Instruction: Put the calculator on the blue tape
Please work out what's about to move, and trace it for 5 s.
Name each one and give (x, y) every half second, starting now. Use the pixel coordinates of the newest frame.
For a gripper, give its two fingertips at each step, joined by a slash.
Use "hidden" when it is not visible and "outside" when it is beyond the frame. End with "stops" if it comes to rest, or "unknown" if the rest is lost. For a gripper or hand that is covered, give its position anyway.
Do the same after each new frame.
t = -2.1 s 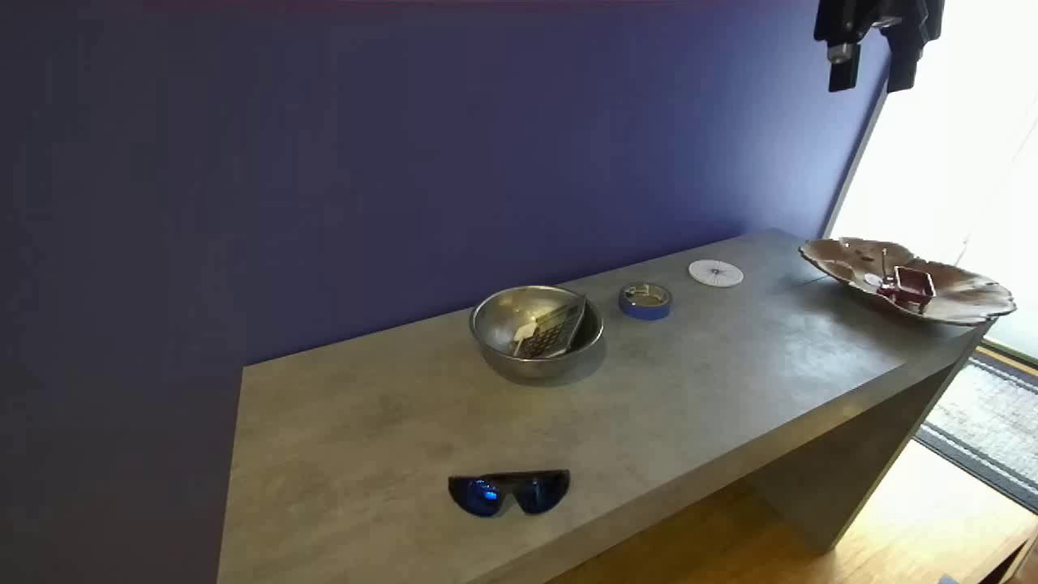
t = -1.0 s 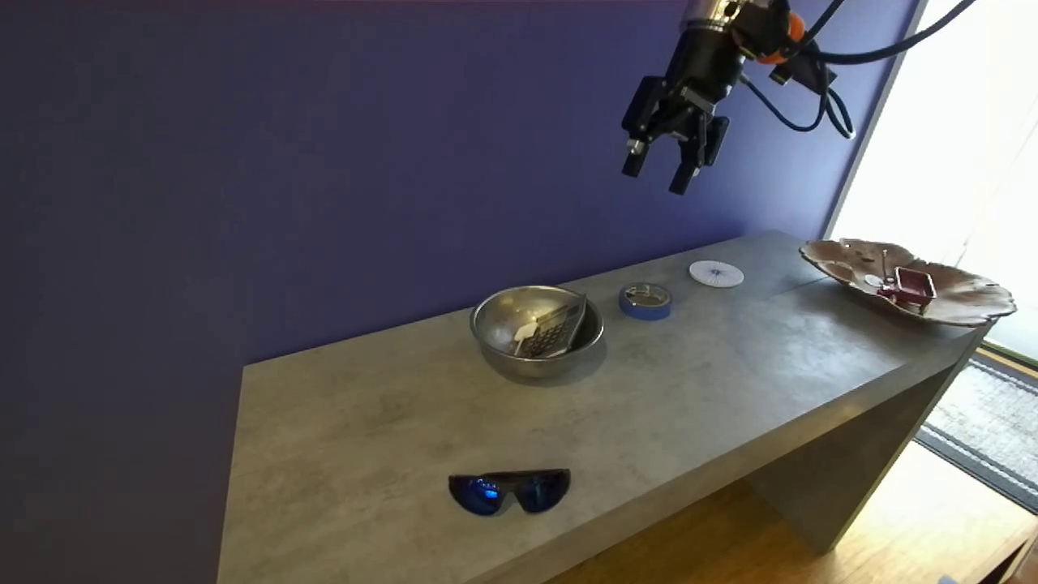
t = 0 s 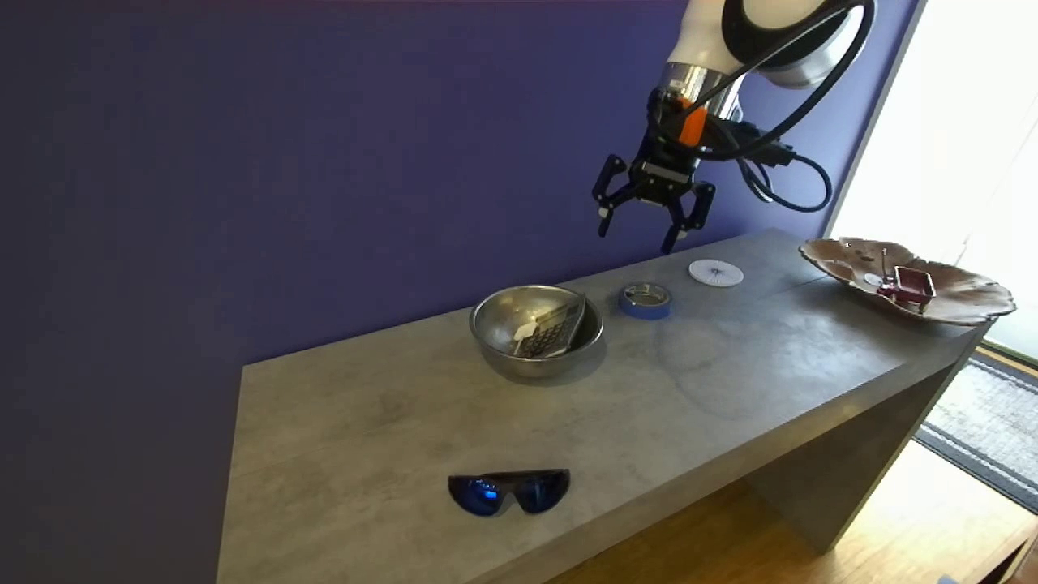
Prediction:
silver calculator: (550, 331) (550, 331) (550, 331) (550, 331) (548, 331) (544, 331) (542, 331) (539, 330) (530, 327) (520, 322) (529, 302)
metal bowl: (537, 331) (537, 331) (537, 331) (537, 331) (534, 332) (530, 333) (529, 333) (525, 332) (515, 330) (508, 327) (506, 329)
gripper: (662, 251)/(604, 235) (657, 271)/(598, 254) (613, 307)/(556, 283) (594, 323)/(540, 297) (602, 329)/(549, 304) (587, 322)/(535, 294) (583, 315)/(530, 288) (579, 326)/(527, 301) (559, 334)/(523, 318) (536, 315)/(525, 310) (536, 302)/(526, 297)

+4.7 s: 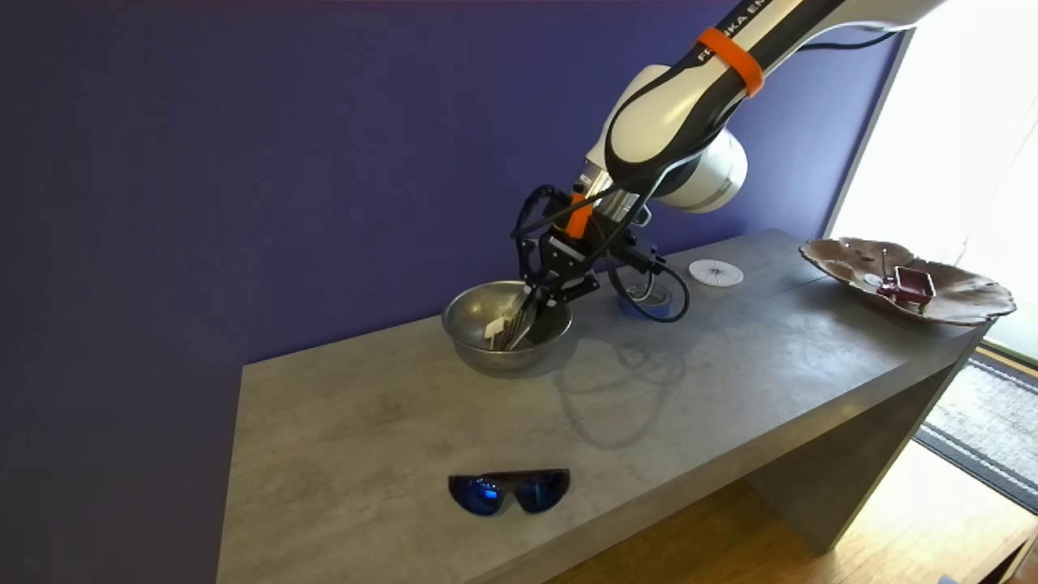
silver calculator: (517, 320) (535, 293) (552, 266) (565, 226) (608, 214) (666, 239) (681, 249) (684, 252) (687, 255) (685, 262) (675, 267)
gripper: (535, 314)/(525, 309) (542, 290)/(531, 284) (574, 249)/(565, 244) (571, 219)/(563, 212) (632, 211)/(628, 202) (671, 234)/(668, 225) (713, 253)/(711, 245) (720, 256)/(718, 248) (709, 253)/(709, 246) (696, 264)/(695, 257) (690, 268)/(688, 261)

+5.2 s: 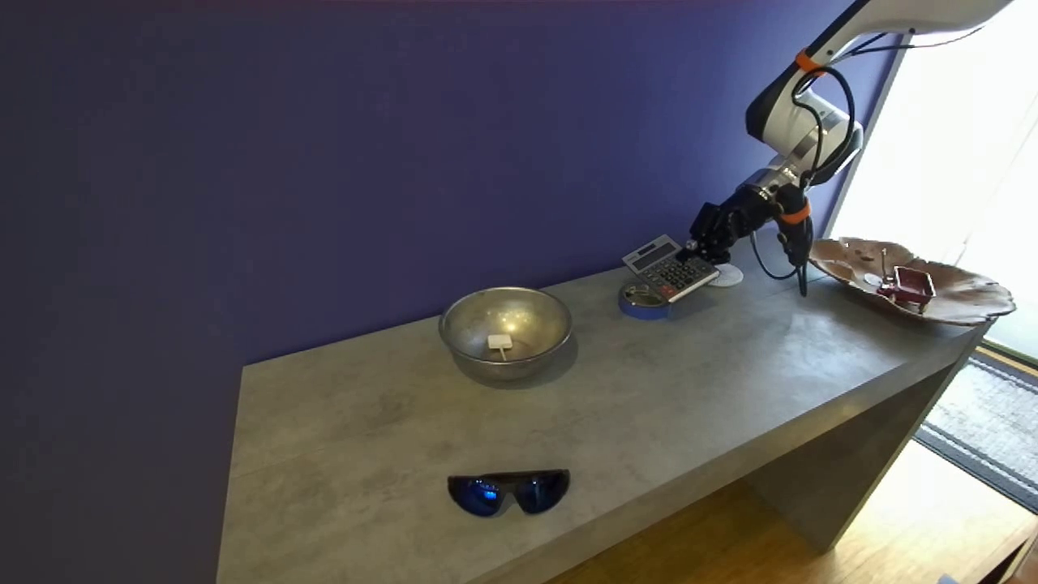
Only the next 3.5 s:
silver calculator: (670, 269) (659, 280) (655, 283) (653, 284) (652, 285) (658, 285) (666, 283) (668, 282)
gripper: (685, 271)/(683, 264) (674, 283)/(671, 276) (668, 282)/(666, 275) (667, 283)/(664, 276) (667, 285)/(664, 278) (670, 291)/(659, 270) (679, 277)/(657, 253) (693, 282)/(664, 264)

